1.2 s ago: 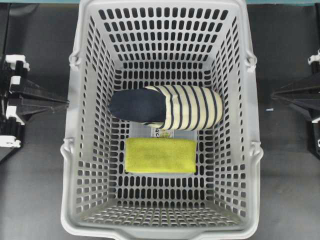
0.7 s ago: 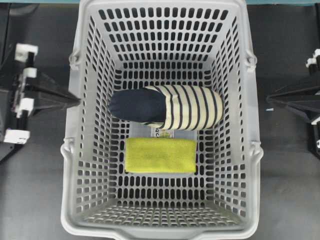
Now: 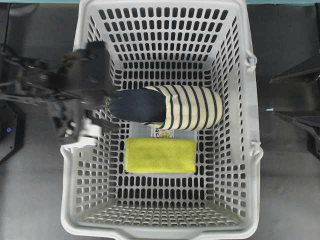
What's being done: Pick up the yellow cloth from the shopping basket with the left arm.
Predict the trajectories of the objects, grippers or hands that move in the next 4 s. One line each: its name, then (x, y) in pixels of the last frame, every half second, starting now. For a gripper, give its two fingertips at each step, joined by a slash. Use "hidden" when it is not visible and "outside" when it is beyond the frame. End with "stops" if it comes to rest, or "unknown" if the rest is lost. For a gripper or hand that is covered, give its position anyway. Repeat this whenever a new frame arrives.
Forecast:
yellow cloth: (160, 155) (160, 155) (160, 155) (160, 156) (162, 148) (165, 136) (167, 128) (167, 127) (156, 130)
robot's left gripper: (132, 94)/(129, 132) (175, 131)/(170, 166) (175, 139)/(171, 171) (170, 146)/(167, 164) (176, 149)/(175, 157) (176, 124)/(174, 135) (179, 125)/(178, 136) (179, 124)/(178, 135) (170, 126)/(169, 136)
robot's right gripper: (281, 129)/(278, 87) (281, 128)/(278, 86) (283, 128)/(280, 85) (284, 127)/(281, 85) (284, 127)/(281, 85) (289, 126)/(285, 83) (292, 125)/(288, 82) stops

